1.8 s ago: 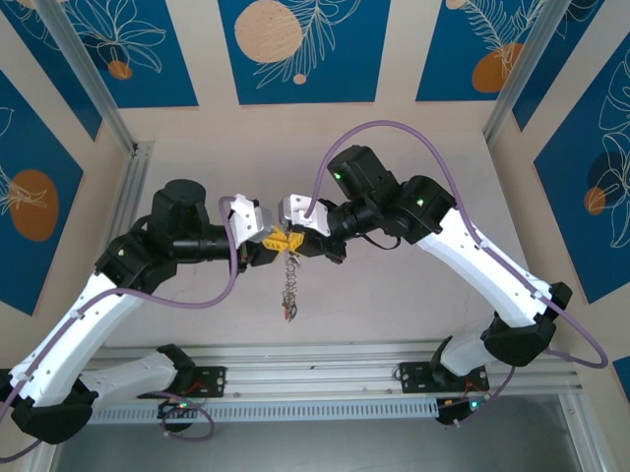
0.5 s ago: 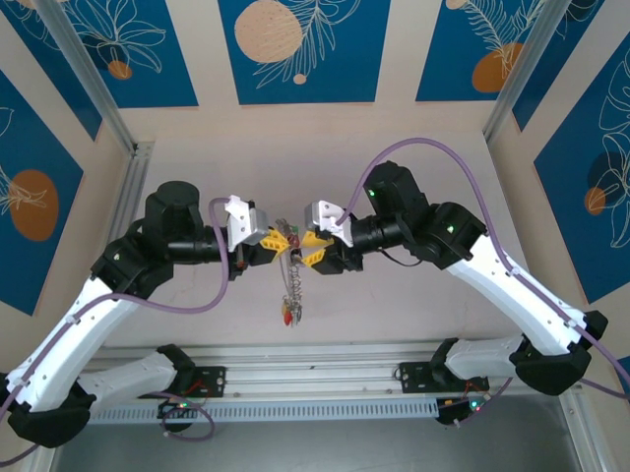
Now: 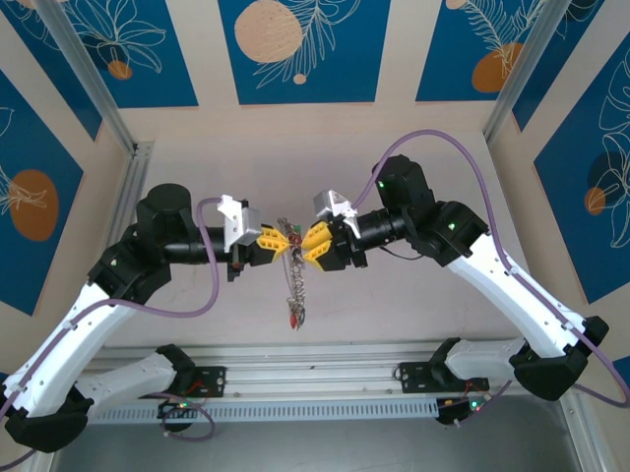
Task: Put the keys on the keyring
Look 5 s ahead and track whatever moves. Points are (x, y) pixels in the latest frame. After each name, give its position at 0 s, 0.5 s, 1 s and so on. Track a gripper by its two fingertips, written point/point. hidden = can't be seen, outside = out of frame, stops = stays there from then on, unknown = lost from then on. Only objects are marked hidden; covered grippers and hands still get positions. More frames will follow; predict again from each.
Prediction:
metal keyring holder with tagged keys: (292, 267) (294, 264) (290, 263) (286, 265) (286, 262) (294, 262) (294, 261) (297, 254) (303, 254) stops
robot's left gripper: (288, 244)/(288, 245) (289, 244)/(289, 245) (289, 244)/(289, 245) (292, 243)/(292, 244) (298, 239)/(298, 239) (297, 235)/(297, 236) (298, 232)/(298, 232) (301, 229)/(301, 229) stops
robot's right gripper: (304, 258)/(303, 248) (299, 255)/(298, 249) (299, 252)/(298, 246) (299, 250)/(299, 250) (299, 249)/(299, 249) (306, 251)/(305, 241) (318, 251)/(318, 239) (311, 246)/(310, 237) (309, 243)/(308, 235) (309, 244)/(308, 233) (313, 243)/(313, 230)

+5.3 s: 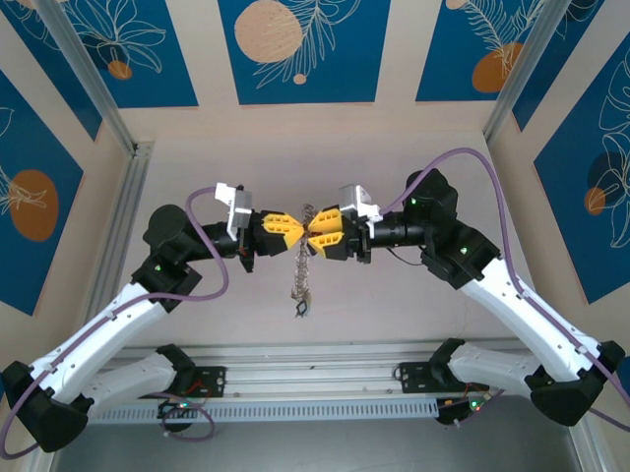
robot's left gripper: (302, 229)/(302, 229) (302, 229)/(302, 230) (293, 216)/(295, 229) (279, 225)/(284, 244) (287, 228)/(290, 244) (292, 235)/(293, 243) (294, 240)/(295, 241) (294, 241)/(294, 241) (291, 242)/(292, 246) (293, 242)/(294, 246) (296, 246)/(296, 246)
robot's right gripper: (309, 240)/(309, 228) (304, 237)/(304, 234) (312, 230)/(312, 230) (302, 227)/(302, 227) (298, 239)/(298, 239) (297, 240)/(297, 240) (298, 243)/(298, 243) (298, 242)/(298, 242) (298, 241)/(298, 241) (298, 241)/(298, 240) (300, 247)/(300, 232)

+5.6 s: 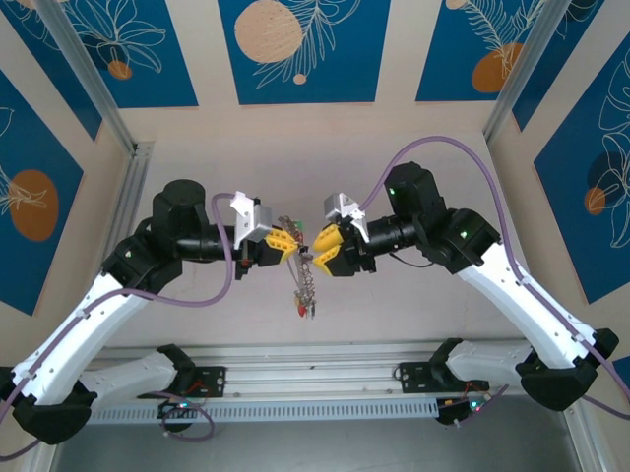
robot's right gripper: (314, 262)/(314, 249) (305, 254)/(304, 245) (303, 249)/(303, 249) (298, 246)/(298, 246) (300, 260)/(299, 251) (313, 258)/(313, 253) (308, 254)/(308, 251) (303, 256)/(303, 253) (304, 265)/(301, 253) (303, 261)/(300, 249) (304, 255)/(302, 245)

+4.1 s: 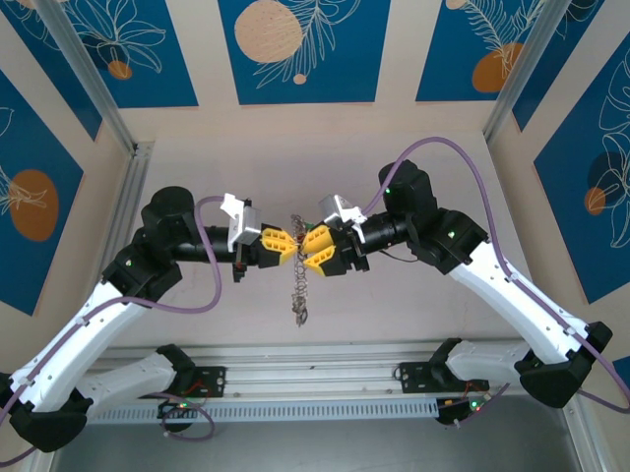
robot's left gripper: (297, 248)/(297, 248) (297, 248)/(297, 248) (297, 249)/(297, 250) (297, 249)/(297, 250) (295, 245)/(295, 248) (285, 231)/(288, 249) (290, 237)/(291, 246) (290, 242)/(290, 243) stops
robot's right gripper: (304, 265)/(301, 253) (303, 258)/(300, 246) (303, 255)/(301, 245) (300, 253)/(298, 244) (300, 244)/(300, 244) (296, 237)/(296, 237) (291, 241)/(291, 240) (293, 241)/(293, 241) (294, 243)/(294, 243) (307, 256)/(306, 245) (303, 255)/(303, 248)

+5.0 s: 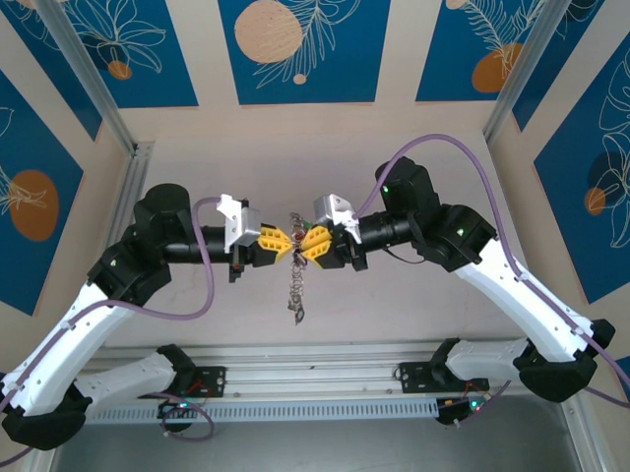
metal keyring holder with tagged keys: (296, 264) (293, 265) (295, 272) (290, 268) (290, 270) (282, 269) (269, 261) (272, 261) (279, 263) (287, 265) (294, 266)
robot's left gripper: (291, 245)/(291, 246) (293, 246)/(293, 247) (293, 248)/(293, 248) (293, 249)/(293, 250) (294, 248)/(294, 248) (295, 242)/(295, 242) (295, 232)/(295, 233) (293, 232)/(293, 233) (298, 238)/(298, 238) stops
robot's right gripper: (303, 255)/(303, 248) (299, 249)/(299, 249) (299, 258)/(298, 251) (300, 254)/(300, 254) (296, 252)/(296, 252) (293, 250)/(293, 249) (286, 243)/(286, 243) (285, 244)/(285, 239) (305, 265)/(303, 248) (304, 261)/(303, 245) (300, 251)/(299, 248)

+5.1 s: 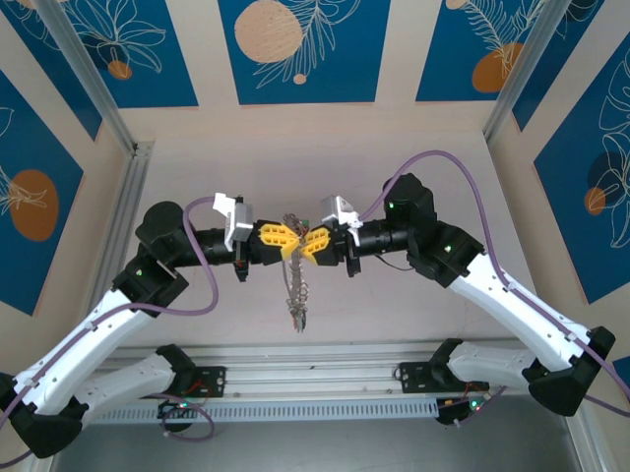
metal keyring holder with tagged keys: (295, 266) (298, 262) (300, 256) (304, 239) (313, 226) (318, 224) (329, 227) (341, 230) (353, 232) stops
robot's left gripper: (297, 239)/(297, 239) (295, 237)/(295, 237) (298, 232)/(298, 233) (275, 207)/(291, 230) (235, 218)/(259, 231) (229, 219)/(255, 231) (212, 225)/(242, 235) (208, 229)/(239, 239) (216, 231)/(247, 243) (212, 228)/(249, 243) (193, 224)/(233, 229)
robot's right gripper: (300, 250)/(300, 249) (316, 244)/(316, 244) (309, 230)/(309, 229) (305, 210)/(305, 210) (321, 208)/(321, 207) (327, 201)/(327, 201) (296, 199)/(296, 199) (347, 221)/(347, 221) (371, 208)/(378, 208) (351, 210)/(381, 198) (388, 237)/(420, 233)

